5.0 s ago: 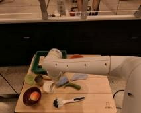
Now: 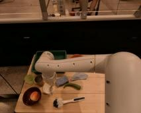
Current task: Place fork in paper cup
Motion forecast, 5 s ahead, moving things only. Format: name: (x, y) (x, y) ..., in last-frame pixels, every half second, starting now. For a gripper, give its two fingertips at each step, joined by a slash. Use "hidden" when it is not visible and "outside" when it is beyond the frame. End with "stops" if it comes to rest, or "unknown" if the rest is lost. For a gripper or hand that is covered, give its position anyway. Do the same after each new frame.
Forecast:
wooden fork: (51, 90) (51, 90) (51, 90) (50, 90) (51, 90) (54, 91) (55, 91) stops
robot's right gripper: (51, 86)/(50, 86) (51, 86)/(50, 86) (51, 86)/(50, 86) (54, 86)/(44, 86) (57, 86)/(40, 86) (57, 85)/(41, 86) (58, 85)/(41, 85) stops

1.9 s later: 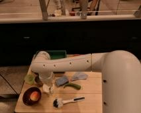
wooden fork: (50, 90) (53, 91) (55, 91) stops

